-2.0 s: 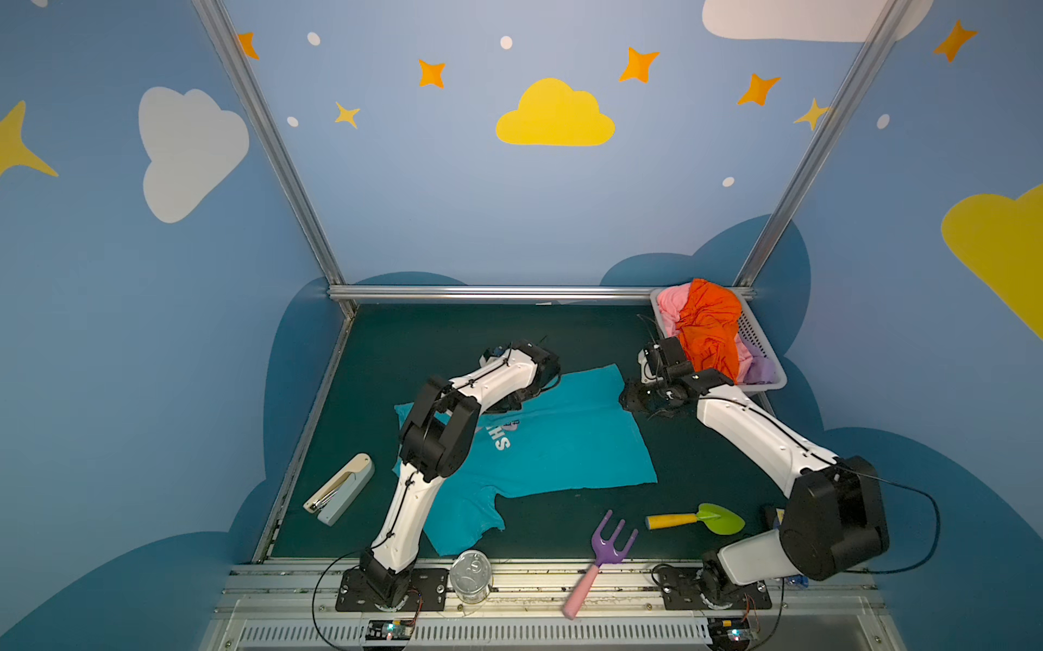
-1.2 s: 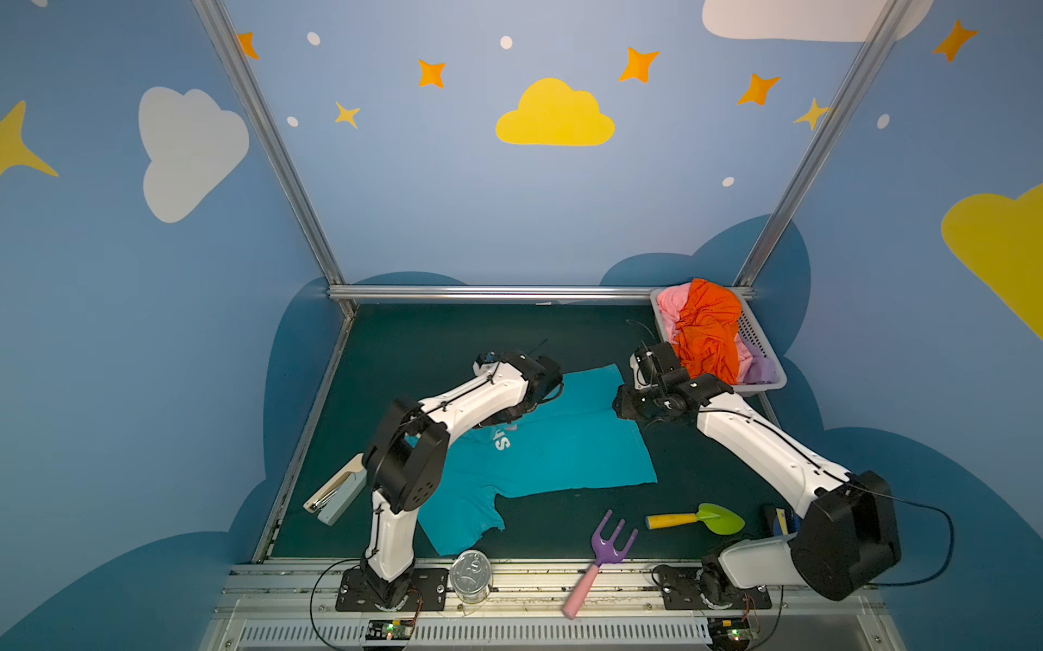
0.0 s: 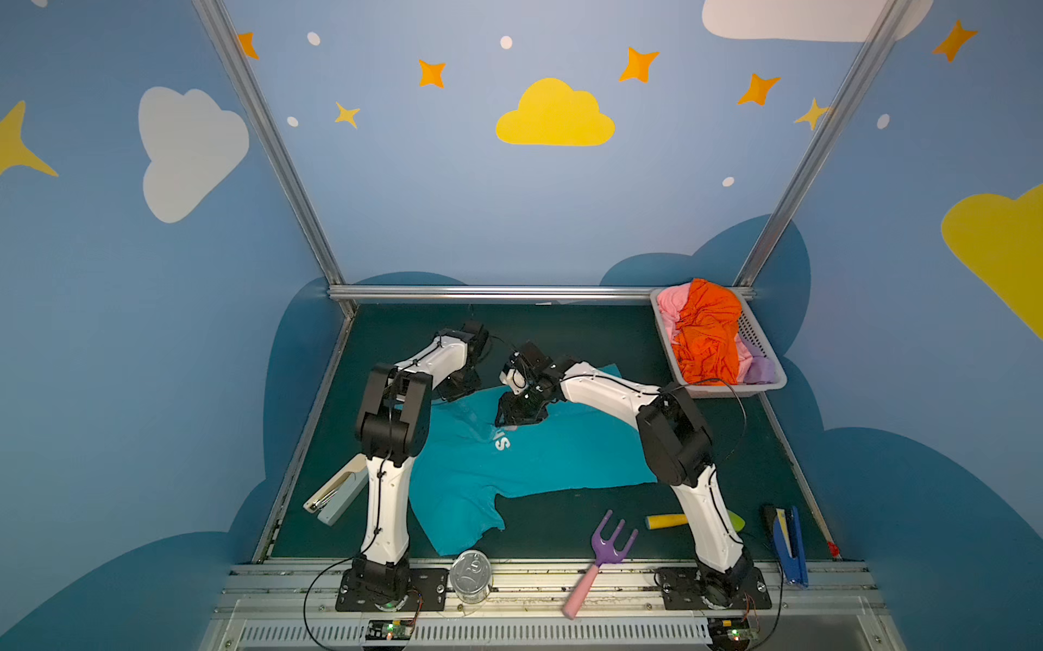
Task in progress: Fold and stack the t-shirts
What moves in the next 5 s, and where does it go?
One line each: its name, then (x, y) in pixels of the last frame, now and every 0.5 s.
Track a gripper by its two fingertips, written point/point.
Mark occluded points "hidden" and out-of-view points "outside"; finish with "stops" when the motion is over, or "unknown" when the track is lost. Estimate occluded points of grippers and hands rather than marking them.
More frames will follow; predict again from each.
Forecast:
left gripper: (443, 400)/(471, 392) (440, 407)/(467, 398) (435, 416)/(463, 405) (428, 441)/(459, 429) (419, 484)/(452, 469) (424, 480)/(459, 464) (439, 478)/(474, 465) (448, 476)/(483, 465) stops
right gripper: (499, 423)/(531, 422) (491, 425)/(526, 423) (485, 430)/(520, 426) (487, 437)/(521, 434) (492, 436)/(527, 433) (531, 418)/(565, 417) (576, 402)/(609, 405) (608, 393)/(640, 398) (620, 395)/(651, 400) stops

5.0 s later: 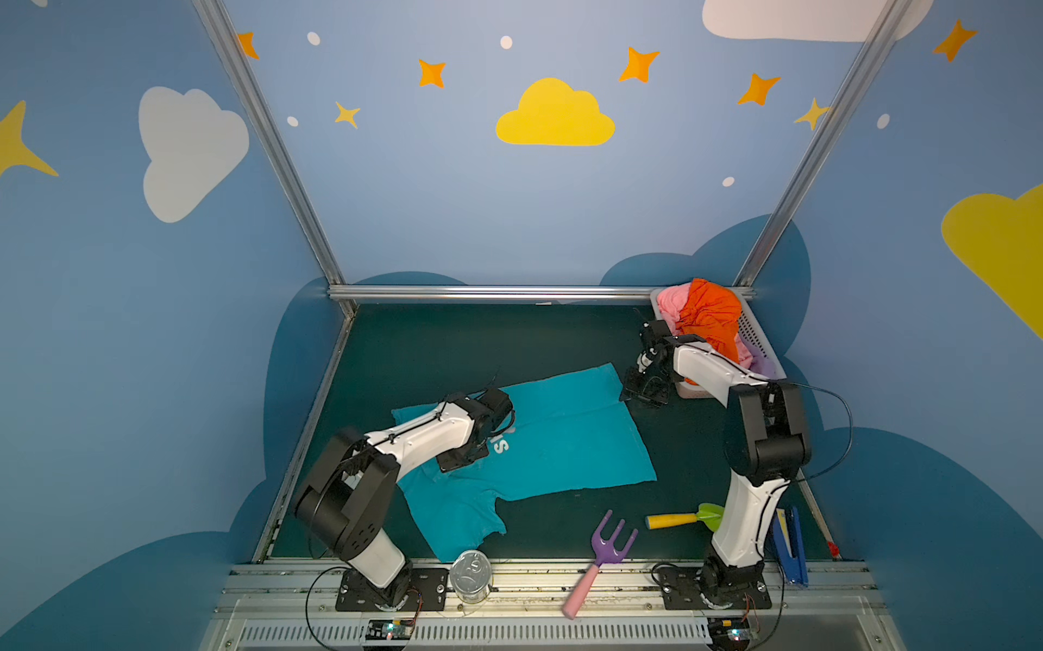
left gripper: (447, 470)/(477, 461) (445, 468)/(475, 459) (447, 459)/(463, 454) (457, 396)/(463, 394) (460, 377)/(467, 375) (452, 389)/(458, 388) (443, 424)/(452, 423) (437, 435)/(463, 430) (438, 431)/(465, 426) (438, 428)/(468, 422) (420, 460)/(451, 450)
right gripper: (623, 397)/(652, 402) (623, 394)/(644, 399) (619, 382)/(626, 386) (616, 362)/(623, 365) (608, 345)/(614, 348) (607, 358)/(613, 361) (610, 380)/(617, 383) (610, 386)/(624, 391) (616, 382)/(636, 389) (623, 379)/(647, 387) (536, 397)/(566, 398)

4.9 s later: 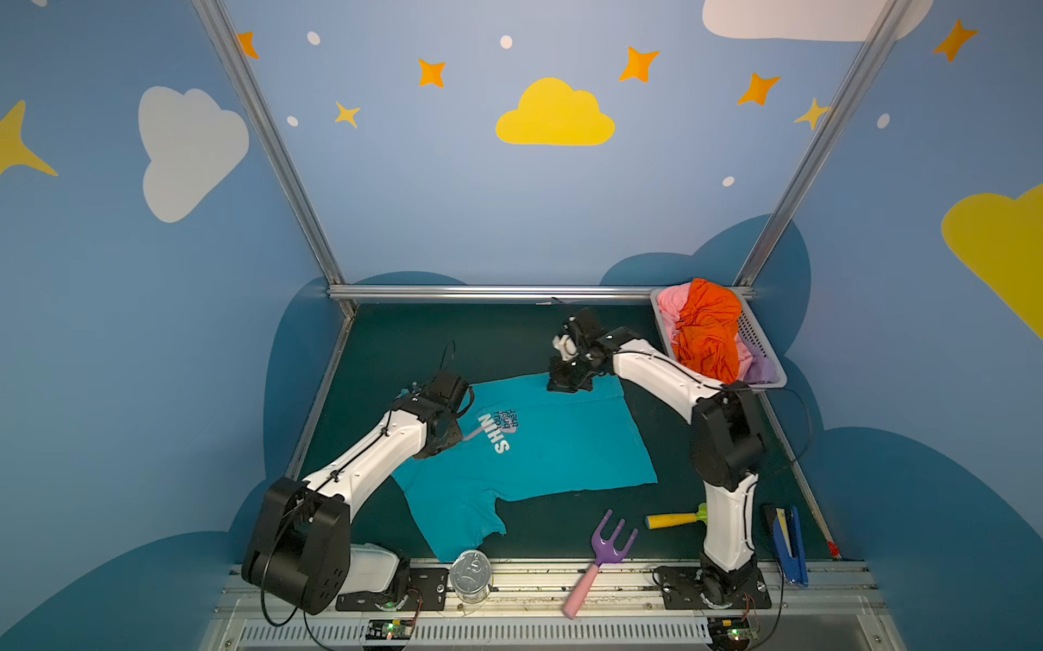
left gripper: (419, 457)/(450, 448) (424, 469)/(455, 457) (417, 465)/(448, 454) (414, 465)/(445, 453) (408, 469)/(438, 455) (408, 473)/(437, 459) (410, 470)/(440, 456) (411, 466)/(442, 451) (409, 481)/(440, 467) (407, 507)/(438, 493) (409, 531)/(438, 519)
right gripper: (549, 389)/(579, 391) (484, 430)/(517, 426) (464, 438)/(497, 435) (460, 436)/(493, 433) (472, 442)/(502, 435) (481, 443)/(511, 435) (485, 443)/(513, 435) (488, 444)/(516, 436) (508, 442)/(539, 436) (539, 438)/(573, 435) (570, 436)/(606, 436)

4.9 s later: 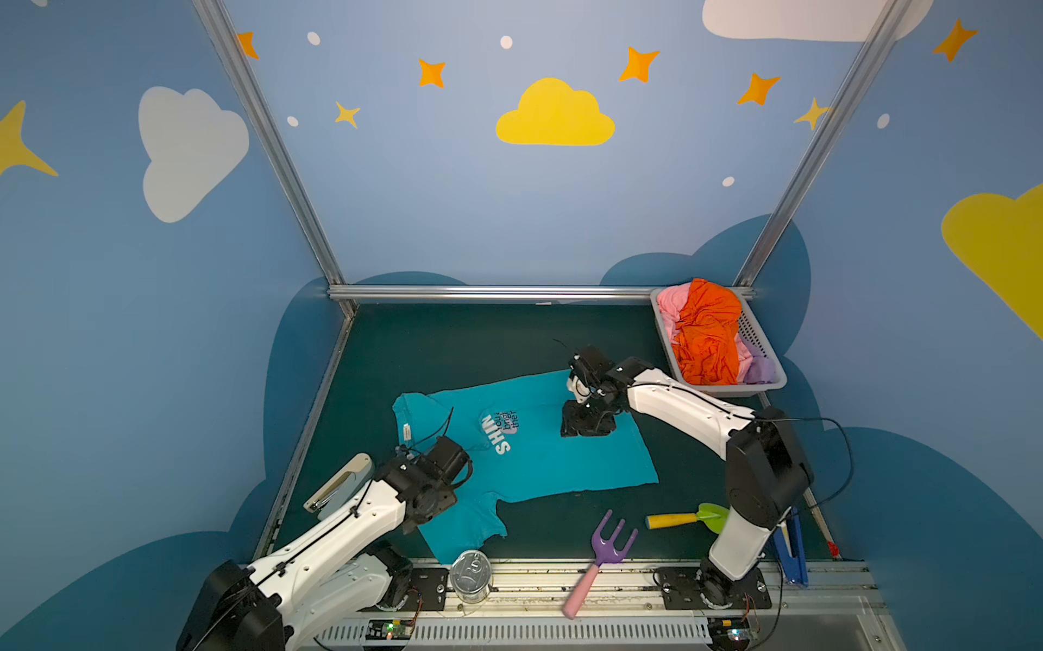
left gripper: (406, 527)/(437, 514) (420, 544)/(444, 536) (416, 561)/(437, 557) (414, 566)/(437, 561) (410, 563)/(432, 559) (417, 545)/(437, 537) (418, 549)/(434, 543) (418, 553)/(432, 549) (419, 551)/(430, 548) (422, 523)/(430, 519) (423, 500)/(429, 495)
right gripper: (564, 435)/(600, 435) (594, 439)/(631, 443) (619, 439)/(658, 449) (621, 444)/(658, 454) (621, 444)/(658, 454) (624, 443)/(662, 454) (626, 444)/(663, 455) (629, 445)/(665, 456) (632, 448)/(667, 459) (637, 456)/(667, 467) (642, 464)/(661, 472)

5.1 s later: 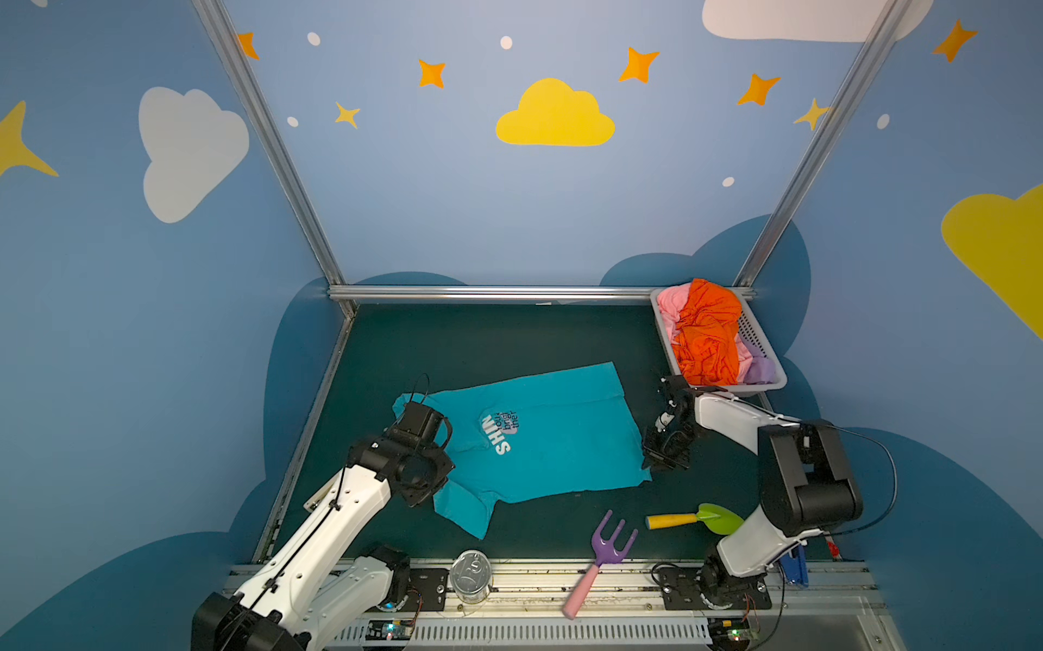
left gripper: (422, 498)/(429, 493) (411, 485)/(417, 480) (403, 474)/(409, 469) (397, 464)/(411, 455) (392, 460)/(417, 443) (390, 460)/(416, 442) (393, 472)/(417, 452) stops
right gripper: (644, 465)/(655, 470) (637, 436)/(644, 439) (636, 417)/(642, 420) (636, 406)/(649, 413) (633, 403)/(656, 414) (608, 429)/(638, 432) (606, 426)/(634, 428) (600, 390)/(628, 393) (613, 414)/(638, 418) (628, 426)/(648, 432) (634, 404)/(657, 413)

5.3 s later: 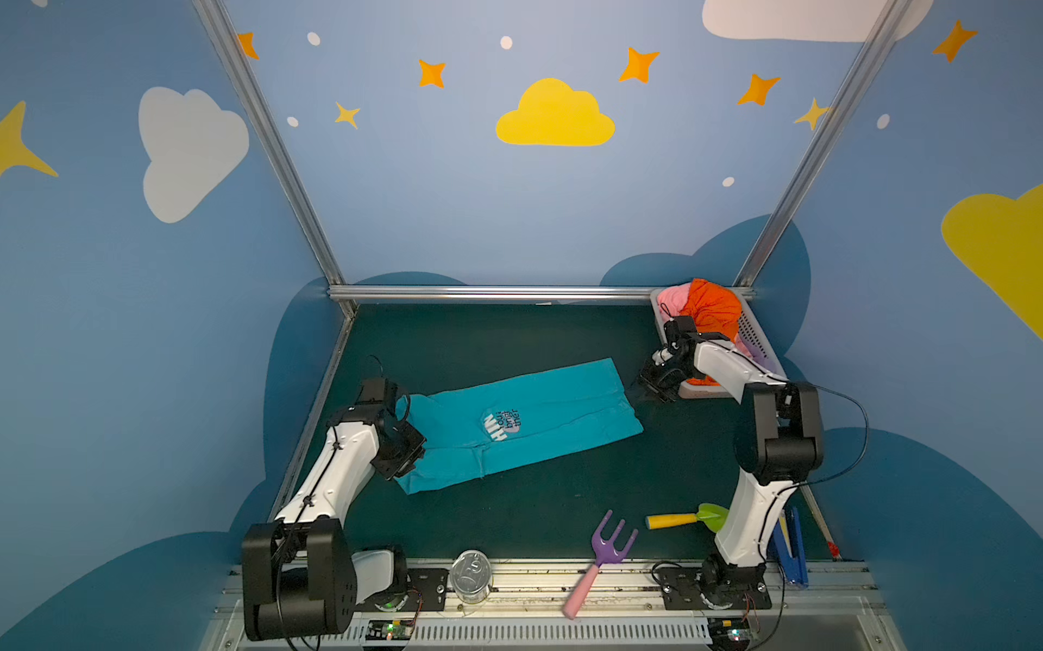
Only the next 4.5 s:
left gripper: (396, 477)/(419, 459) (412, 486)/(445, 468) (443, 480)/(480, 469) (467, 456)/(502, 451) (474, 425)/(503, 424) (451, 430)/(482, 428) (423, 448)/(459, 440) (433, 442)/(469, 434) (435, 447)/(472, 440) (442, 426)/(476, 420)
right gripper: (637, 386)/(662, 397) (599, 408)/(631, 415) (587, 421)/(620, 426) (587, 426)/(620, 429) (589, 426)/(622, 429) (571, 421)/(604, 423) (545, 413)/(578, 414) (543, 422)/(576, 420) stops

